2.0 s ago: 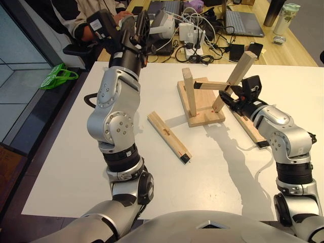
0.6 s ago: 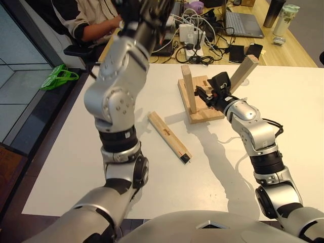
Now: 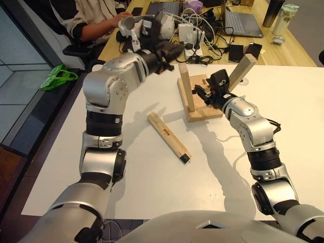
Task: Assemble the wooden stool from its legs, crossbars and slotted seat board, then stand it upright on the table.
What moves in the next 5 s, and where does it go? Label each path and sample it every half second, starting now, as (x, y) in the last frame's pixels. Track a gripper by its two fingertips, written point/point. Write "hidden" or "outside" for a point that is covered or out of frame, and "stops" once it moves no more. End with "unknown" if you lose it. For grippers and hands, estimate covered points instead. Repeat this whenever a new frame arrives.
slotted wooden seat board: (199, 97) (200, 96) (200, 95) (201, 94) (200, 94) (199, 94) (199, 94) (199, 94) (199, 94) (201, 93) (197, 91)
wooden stool leg: (232, 81) (234, 79) (234, 79) (235, 78) (234, 77) (233, 77) (233, 77) (233, 77) (233, 77) (234, 75) (230, 73)
short black-tipped wooden crossbar: (210, 89) (211, 87) (212, 86) (212, 85) (212, 84) (211, 84) (211, 84) (211, 84) (211, 84) (212, 84) (210, 81)
left gripper: (178, 45)/(184, 48) outside outside outside outside (204, 10)/(208, 12) outside (237, 63)/(241, 66) outside (206, 46)/(210, 49) outside
right gripper: (195, 85)/(206, 79) outside outside (260, 0)/(279, 0) (258, 33)/(275, 35) (254, 69)/(268, 73) (250, 71)/(264, 75) (249, 71)/(263, 75) (252, 73)/(266, 77) (251, 73)/(265, 76) (260, 64)/(276, 67)

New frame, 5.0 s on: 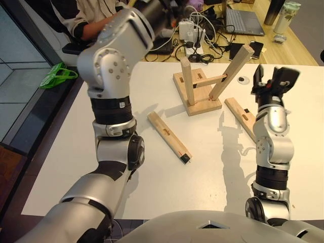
slotted wooden seat board: (197, 91) (195, 94) (191, 99) (193, 100) (205, 106) (214, 115) (218, 114) stops
wooden stool leg: (188, 82) (200, 88) (210, 92) (220, 92) (244, 82) (257, 78) (255, 74) stops
wooden stool leg: (230, 73) (232, 70) (229, 65) (230, 61) (222, 60) (215, 64) (212, 64) stops
short black-tipped wooden crossbar: (210, 81) (216, 81) (221, 78) (225, 75) (231, 73) (234, 75) (233, 73) stops
short black-tipped wooden crossbar: (257, 123) (257, 123) hidden (257, 123) (259, 123) (260, 123) (260, 123) (260, 123) (263, 122) (263, 120) (216, 61)
left gripper: outside (202, 62)/(207, 66) outside outside (166, 14)/(176, 22) (164, 13)/(173, 27) (150, 37)/(161, 48) (149, 115)/(158, 121) (155, 120)/(162, 125) (154, 91)/(162, 96) outside
right gripper: (260, 64)/(276, 67) (267, 48)/(284, 50) (220, 84)/(227, 77) (196, 84)/(207, 77) (204, 90)/(217, 85) (215, 123)/(223, 115) (229, 118)/(237, 110) (250, 129)/(259, 125) (255, 132)/(262, 131) (259, 131)/(262, 129) (221, 76)/(225, 71)

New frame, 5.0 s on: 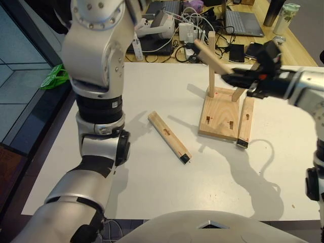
short black-tipped wooden crossbar: (216, 61) (207, 24) (197, 55) (193, 76) (192, 67) (197, 54) (210, 49) (204, 45) (185, 64) (143, 104) (156, 111)
left gripper: outside (170, 59)/(180, 70) (187, 52)/(194, 69) (203, 59)/(204, 80) (205, 56)/(204, 71) (206, 50)/(207, 57) (219, 47)/(220, 50) (212, 44)/(214, 47) (191, 65)/(192, 67) (147, 101)/(149, 104) (159, 108)/(161, 111)
right gripper: (221, 76)/(225, 71) (211, 4)/(213, 0) (200, 40)/(201, 34) (193, 70)/(193, 60) (190, 62)/(188, 52) (190, 33)/(190, 23) outside (201, 14)/(211, 8) (178, 8)/(188, 6) (210, 108)/(217, 101) (207, 145)/(209, 135)

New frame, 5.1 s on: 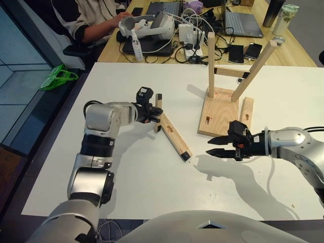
slotted wooden leg with black tip: (172, 134) (174, 134) (176, 133) (168, 124) (165, 112) (166, 112) (165, 112) (166, 112) (167, 112) (169, 112) (171, 113)
short black-tipped wooden crossbar: (158, 113) (165, 105) (169, 103) (164, 103) (163, 86) (137, 82) (168, 76) (133, 62) (146, 91) (151, 81) (155, 76)
left gripper: (161, 109)/(163, 112) (168, 101)/(170, 103) (173, 99)/(174, 102) (166, 99)/(167, 101) (165, 82)/(166, 85) (139, 79)/(141, 82) (171, 73)/(172, 75) (133, 58)/(136, 59) (148, 87)/(150, 89) (152, 77)/(155, 80) (157, 72)/(159, 74)
right gripper: (206, 152)/(208, 142) (206, 146)/(208, 137) (206, 142)/(209, 133) (205, 139)/(208, 130) (204, 137)/(207, 128) (195, 127)/(200, 119) (188, 109)/(194, 101) (211, 63)/(222, 62) (242, 54)/(252, 56) (218, 80)/(227, 78) (196, 104)/(204, 98)

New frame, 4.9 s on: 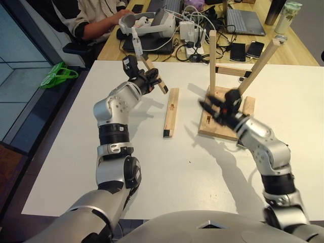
slotted wooden leg with black tip: (171, 112) (172, 113) (175, 114) (178, 114) (178, 114) (178, 114) (178, 114) (178, 114) (178, 114) (172, 117) (164, 118)
short black-tipped wooden crossbar: (154, 74) (159, 86) (166, 84) (180, 73) (189, 78) (177, 83) (166, 88) (161, 92) (168, 96) (162, 99) (155, 102)
left gripper: (156, 69)/(158, 72) (161, 82)/(164, 84) (168, 80)/(170, 82) (183, 69)/(185, 72) (193, 76)/(195, 79) (181, 81)/(183, 84) (169, 86)/(171, 89) (164, 90)/(166, 93) (171, 93)/(172, 96) (165, 97)/(166, 100) (158, 100)/(160, 104)
right gripper: (199, 101)/(207, 96) (184, 116)/(190, 109) (177, 123)/(182, 116) (180, 111)/(185, 103) (183, 95)/(188, 87) (186, 96)/(192, 88) (188, 96)/(195, 90) (191, 98)/(198, 91) (192, 100)/(199, 94) stops

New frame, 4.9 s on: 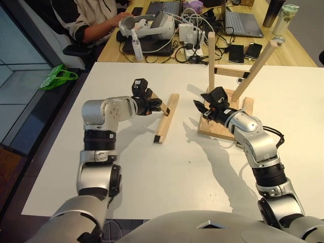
slotted wooden leg with black tip: (167, 118) (154, 118) (141, 121) (131, 129) (132, 131) (131, 135) stops
short black-tipped wooden crossbar: (157, 102) (148, 102) (137, 106) (128, 113) (129, 116) (128, 122) stops
left gripper: (160, 100)/(162, 103) (150, 101)/(152, 105) (140, 106)/(142, 109) (132, 113)/(134, 117) (133, 112)/(139, 122) (128, 96)/(134, 106) (130, 70)/(136, 76) (139, 72)/(146, 74) (139, 82)/(147, 85) (114, 23)/(123, 24) (107, 16)/(116, 18)
right gripper: (193, 100)/(200, 94) (193, 101)/(200, 95) (193, 102)/(200, 96) (193, 103)/(200, 97) (192, 104)/(199, 98) (190, 109)/(197, 103) (197, 101)/(205, 96) (208, 91)/(217, 87) (210, 91)/(219, 87) (212, 88)/(221, 85) (213, 87)/(222, 84)

